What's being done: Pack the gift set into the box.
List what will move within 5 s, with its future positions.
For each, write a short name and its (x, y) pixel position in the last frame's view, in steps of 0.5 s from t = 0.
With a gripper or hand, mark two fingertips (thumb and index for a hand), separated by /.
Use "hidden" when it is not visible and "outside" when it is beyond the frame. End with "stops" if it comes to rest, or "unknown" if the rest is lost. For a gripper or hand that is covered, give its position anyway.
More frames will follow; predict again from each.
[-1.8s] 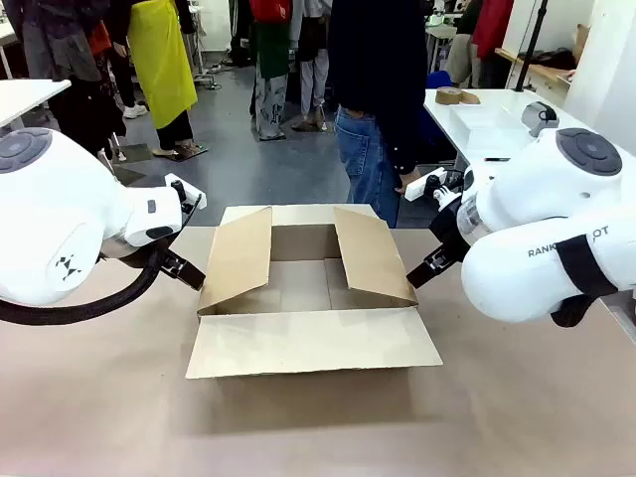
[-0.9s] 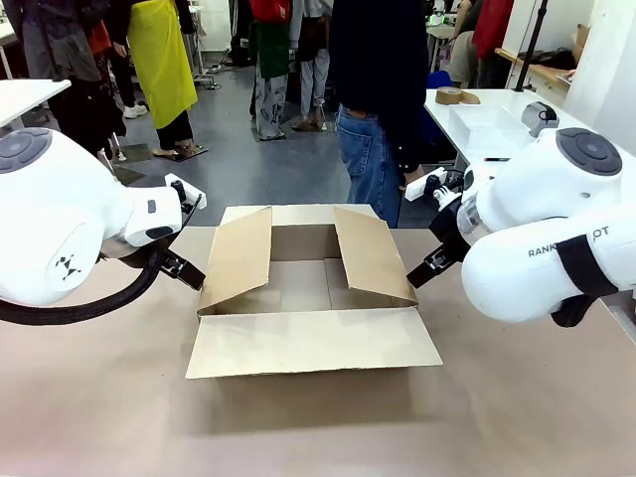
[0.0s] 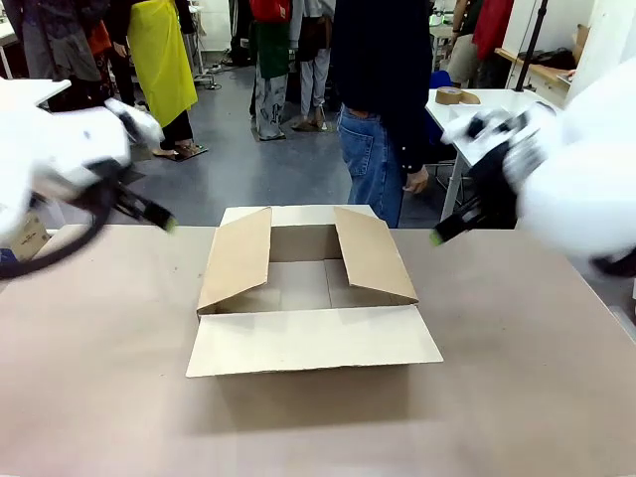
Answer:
white pen with black cap: hidden (561, 161) (561, 161) (561, 161) hidden hidden hidden hidden hidden (494, 111) hidden
hand on the left: (404, 189)/(417, 193) (432, 157)/(444, 156) (475, 158)/(491, 160) (497, 154)/(515, 157) (488, 141)/(504, 144) (482, 130)/(497, 133) (532, 146)/(547, 150) (549, 156)/(564, 160) (522, 130)/(537, 131) (495, 116)/(510, 117) (490, 130)/(506, 133)
robot's left gripper: (177, 237)/(140, 218) (46, 192)/(38, 192) outside/(1, 266) outside (68, 216)/(69, 233) (144, 215)/(131, 225) (260, 209)/(220, 212) (292, 246)/(244, 242) (285, 241)/(233, 244) (294, 235)/(244, 237) (297, 244)/(250, 243)
robot's right gripper: (465, 224)/(429, 244) (620, 199)/(600, 169) outside outside (537, 221)/(505, 194) (457, 239)/(418, 224) (468, 234)/(430, 216) stops

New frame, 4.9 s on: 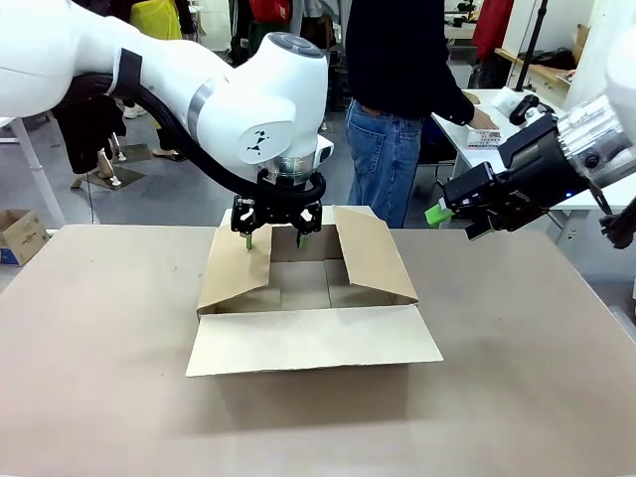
hand on the left: (485, 130)/(500, 133) (512, 128)/(529, 132) (540, 126)/(557, 132) (557, 126)/(576, 132) (532, 121)/(551, 125) (492, 116)/(510, 118) (490, 124)/(506, 125) (488, 123)/(504, 124) outside outside outside
robot's left gripper: (299, 245)/(252, 244) (287, 240)/(240, 236) (266, 244)/(219, 231) (256, 228)/(207, 216) (208, 217)/(154, 211) (156, 242)/(101, 248) (159, 248)/(106, 257) stops
robot's right gripper: (467, 236)/(429, 219) (467, 236)/(429, 219) (467, 236)/(429, 219) (467, 236)/(429, 219) (467, 236)/(429, 220) (467, 236)/(429, 220) (467, 236)/(429, 220) (396, 246)/(345, 246) (355, 260)/(301, 274) (374, 253)/(324, 267) (365, 247)/(315, 254)

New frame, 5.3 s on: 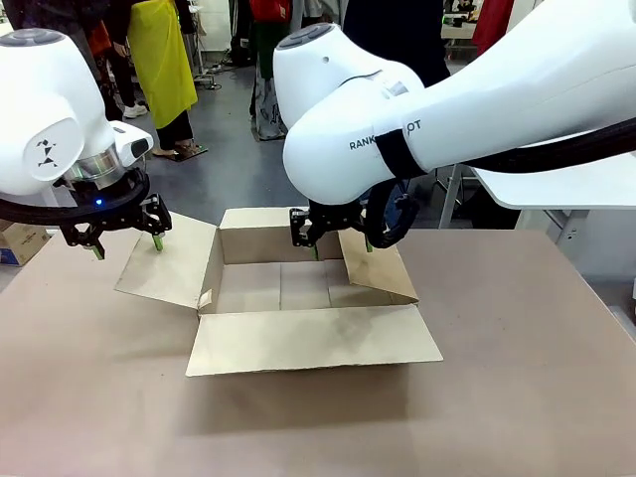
white plastic basket: hidden hidden hidden hidden (460, 96) (423, 115) (411, 125) (392, 129) (342, 142) (315, 234) (303, 273)
gray CAMPUS pencil case: hidden hidden hidden hidden (467, 88) (430, 105) (419, 116) (404, 122) (359, 133) (332, 231) (321, 272)
small white box: hidden hidden hidden hidden (445, 94) (391, 110) (374, 118) (354, 120) (306, 128) (273, 229) (260, 272)
hand on the left: outside outside outside outside (456, 93)/(453, 104) (371, 95)/(374, 112) (355, 103)/(355, 120) (336, 103)/(330, 121) (289, 107)/(271, 118) (256, 207)/(234, 223) outside
hand on the right: outside outside outside outside (460, 71)/(472, 79) (454, 91)/(465, 98) (448, 103)/(459, 109) (442, 110)/(452, 117) (416, 125)/(424, 140) (389, 203)/(397, 227) (382, 229)/(392, 249)
robot's right gripper: (367, 250)/(318, 257) (388, 252)/(340, 265) (413, 223)/(365, 242) (448, 210)/(397, 229) (486, 243)/(435, 242) (486, 270)/(440, 263) (485, 264)/(438, 258) stops

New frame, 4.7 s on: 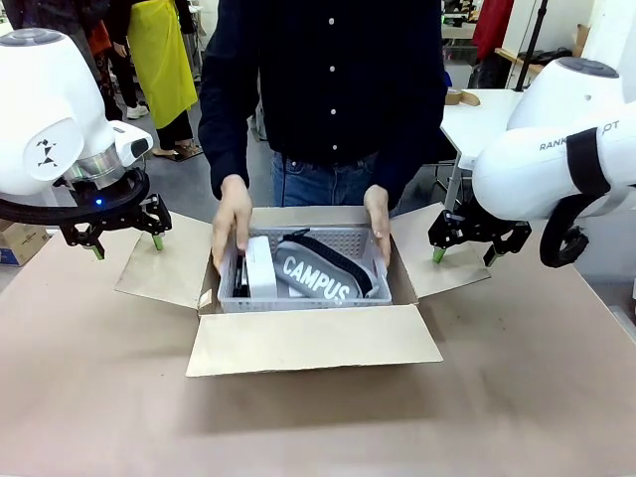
hand on the left: (242, 247)/(219, 264) outside outside outside (264, 207)/(253, 221) (176, 202)/(186, 227) (235, 249)/(227, 257) (223, 291)/(191, 335) (217, 276)/(209, 306) (258, 238)/(232, 260) (271, 224)/(241, 239)
hand on the right: (379, 235)/(387, 262) (385, 225)/(395, 240) (391, 215)/(403, 219) (392, 214)/(404, 222) (383, 218)/(396, 227) (455, 208)/(435, 221) (371, 226)/(377, 233) (370, 229)/(402, 249) (357, 236)/(379, 244) (354, 259)/(377, 274) (356, 258)/(380, 281)
robot's left gripper: (157, 247)/(103, 255) (157, 247)/(103, 255) (157, 246)/(104, 255) (77, 199)/(46, 235) (12, 195)/(14, 251) (14, 189)/(10, 243) stops
robot's right gripper: (485, 264)/(438, 258) (485, 264)/(438, 258) (485, 264)/(438, 257) (569, 235)/(548, 199) (617, 281)/(616, 231) (625, 267)/(627, 215) stops

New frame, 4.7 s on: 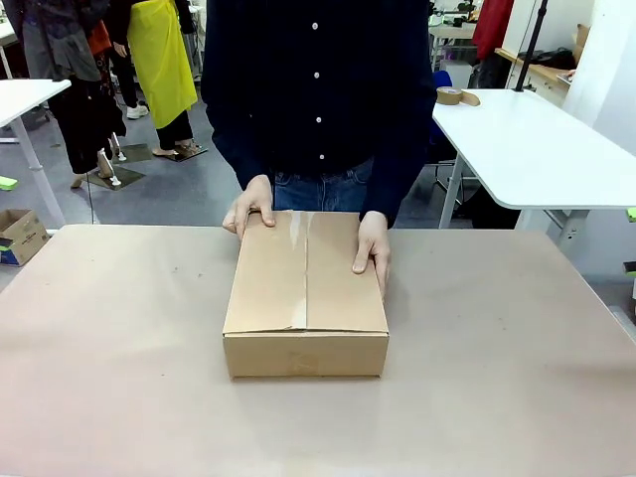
hand on the left: (271, 224)/(241, 238) (271, 224)/(241, 240) (271, 224)/(241, 241) (271, 224)/(240, 241) (271, 224)/(240, 241) (271, 224)/(240, 240) (271, 224)/(240, 240) (271, 224)/(240, 240) (271, 224)/(240, 240) (297, 219)/(271, 232) (361, 206)/(346, 214)
hand on the right: (358, 270)/(383, 293) (354, 250)/(378, 273) (351, 229)/(373, 253) (350, 221)/(371, 244) (351, 221)/(372, 243) (351, 221)/(372, 243) (351, 221)/(372, 242) (351, 221)/(372, 242) (351, 221)/(371, 242) (372, 203)/(389, 218) (426, 159)/(438, 160)
robot's left gripper: (13, 191)/(9, 245) (16, 190)/(13, 243) (160, 207)/(166, 229) (163, 207)/(169, 227) (224, 224)/(233, 206) (229, 255)/(245, 228) (259, 285)/(269, 246) (267, 291)/(274, 255) (271, 287)/(275, 254) stops
robot's right gripper: (626, 269)/(627, 217) (621, 268)/(623, 218) (455, 258)/(454, 245) (433, 253)/(436, 252) (349, 244)/(364, 277) (339, 235)/(355, 272) (335, 250)/(343, 279) (327, 246)/(330, 274) stops

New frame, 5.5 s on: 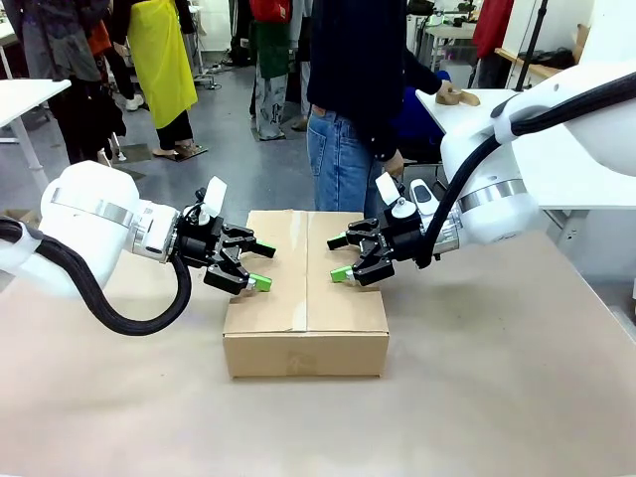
brown packing tape roll: (449, 96) (445, 91) (378, 100) (327, 125) (325, 149) (324, 172) (318, 176) (314, 180) stops
hand on the left: (401, 171)/(396, 180) (424, 113)/(420, 125) (362, 85)/(371, 107) (306, 133)/(307, 143) (308, 228)/(304, 237) (309, 323)/(300, 332) (306, 355)/(298, 363) (308, 358)/(289, 368) (342, 338)/(313, 358) (343, 282)/(319, 326) (342, 242)/(319, 294)
hand on the right: (441, 97)/(455, 93) (435, 80)/(455, 87) (373, 73)/(391, 94) (328, 106)/(332, 122) (325, 137)/(335, 155) (322, 168)/(338, 188) (315, 175)/(333, 196) (310, 180)/(329, 200) (309, 180)/(329, 201) (308, 183)/(328, 201) (306, 174)/(328, 200)

